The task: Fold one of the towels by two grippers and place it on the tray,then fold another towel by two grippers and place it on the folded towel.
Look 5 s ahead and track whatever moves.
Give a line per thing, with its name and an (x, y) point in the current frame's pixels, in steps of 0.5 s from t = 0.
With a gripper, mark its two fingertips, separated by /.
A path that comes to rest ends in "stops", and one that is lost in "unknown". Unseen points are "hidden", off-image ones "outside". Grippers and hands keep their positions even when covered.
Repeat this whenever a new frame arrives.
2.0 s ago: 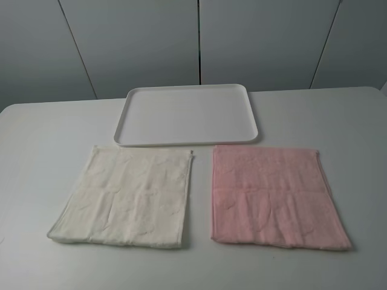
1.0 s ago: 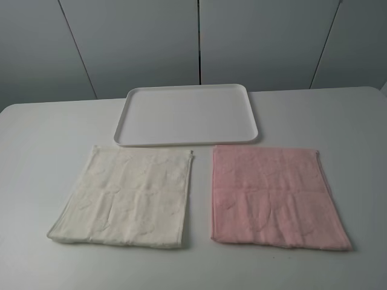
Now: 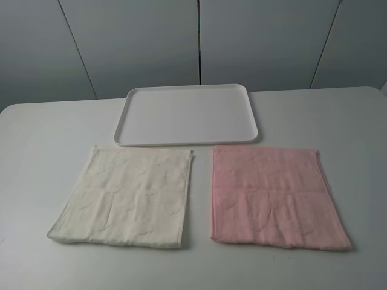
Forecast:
left gripper: outside outside outside outside outside (21, 197)/(22, 143) (33, 233)/(40, 187) (40, 245)/(52, 205) (49, 249)/(62, 211) (53, 251)/(67, 215) (53, 251)/(66, 215)
right gripper: outside outside outside outside (287, 143)/(305, 93) (237, 198)/(238, 140) (213, 234)/(211, 182) (188, 235)/(188, 193) (185, 242)/(186, 204) (183, 246)/(184, 210) (181, 245)/(183, 209)

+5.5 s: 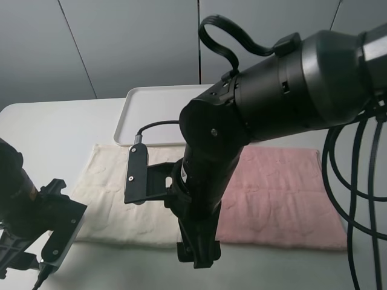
left gripper: (53, 251)/(65, 214) (54, 250)/(66, 215) (54, 249)/(67, 216) (54, 249)/(67, 216) (54, 249)/(67, 216) (54, 249)/(67, 216) (54, 249)/(67, 216) (54, 249)/(67, 216) (59, 240)/(67, 218) (67, 226)/(69, 222) (69, 221)/(70, 217)
right gripper: (180, 245)/(181, 209) (180, 246)/(181, 211) (178, 248)/(180, 213) (175, 251)/(177, 218) (171, 254)/(173, 222) (169, 256)/(170, 225) (168, 255)/(170, 226) (169, 247)/(170, 233) (169, 240)/(170, 236) (169, 239)/(169, 235) (169, 236)/(170, 232)

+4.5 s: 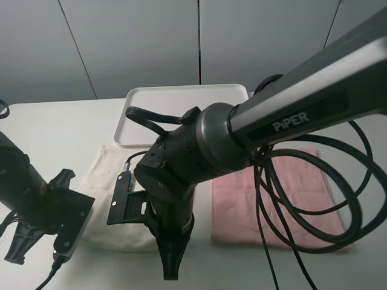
cream towel: (133, 199) (134, 198) (138, 194) (143, 185) (144, 182) (143, 179) (144, 178) stops
left gripper: (67, 226)/(69, 222) (68, 221)/(70, 217) (72, 206)/(73, 202) (81, 189)/(80, 185) (94, 183)/(92, 179) (88, 171)/(86, 168) (94, 168)/(93, 162) (102, 165)/(101, 157) (105, 167)/(95, 158) (100, 173)/(67, 167) (97, 173)/(64, 168)
right gripper: (169, 239)/(169, 235) (169, 237)/(170, 233) (172, 223)/(173, 220) (178, 202)/(179, 198) (180, 186)/(181, 183) (178, 174)/(178, 170) (176, 176)/(183, 164) (174, 180)/(189, 160) (170, 186)/(197, 159) (166, 192)/(204, 167) (166, 193)/(204, 168)

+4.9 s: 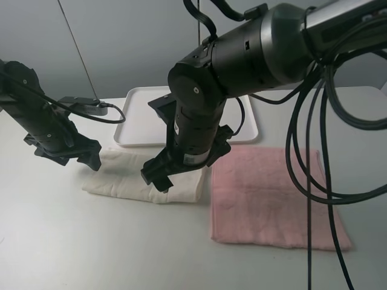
left gripper: (97, 171)/(65, 166) (96, 179)/(64, 174) stops
right gripper: (166, 193)/(204, 168) (166, 194)/(204, 169) (164, 189)/(202, 170) (162, 183)/(200, 172) (163, 180)/(202, 173) (166, 181)/(207, 176) (167, 181)/(207, 178) (174, 180)/(205, 177) (178, 179)/(201, 175) (180, 179)/(195, 175) (182, 179)/(190, 175)

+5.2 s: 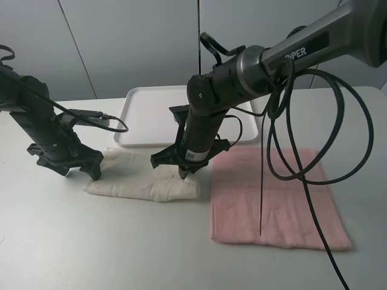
cream towel: (145, 175) (140, 172) (133, 172) (126, 171) (121, 171) (119, 171) (117, 171) (115, 170) (114, 169) stops
left gripper: (97, 180)/(65, 176) (97, 180)/(65, 176) (97, 180)/(65, 176) (97, 180)/(65, 176) (97, 180)/(65, 176) (97, 180)/(65, 176) (98, 178)/(65, 174) (98, 175)/(66, 171) (96, 161)/(63, 156) (86, 136)/(52, 130) (83, 135)/(48, 128)
right gripper: (183, 179)/(189, 175) (170, 163)/(178, 159) (157, 164)/(163, 159) (142, 157)/(148, 156) (129, 154)/(134, 154) (116, 154)/(122, 155) (110, 154)/(116, 155) (110, 154)/(115, 156) (109, 154)/(115, 156) (97, 148)/(111, 155) (93, 142)/(119, 154)

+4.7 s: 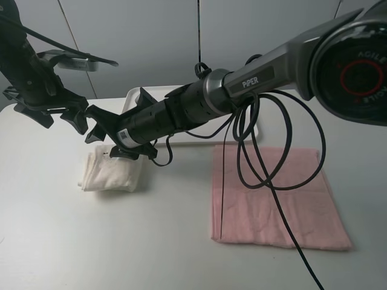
cream towel: (112, 169) (112, 169) (112, 169) (112, 169) (111, 169) (107, 172) (107, 168) (131, 140) (155, 112) (171, 106) (186, 106)
right gripper: (85, 142)/(110, 156) (99, 142)/(126, 152) (112, 150)/(140, 157) (118, 159)/(145, 167) (120, 164)/(138, 170) (119, 169)/(125, 170) (116, 162)/(122, 162) (139, 132)/(145, 133) (162, 103)/(168, 105) (180, 100)/(185, 102) (197, 103)/(202, 105)

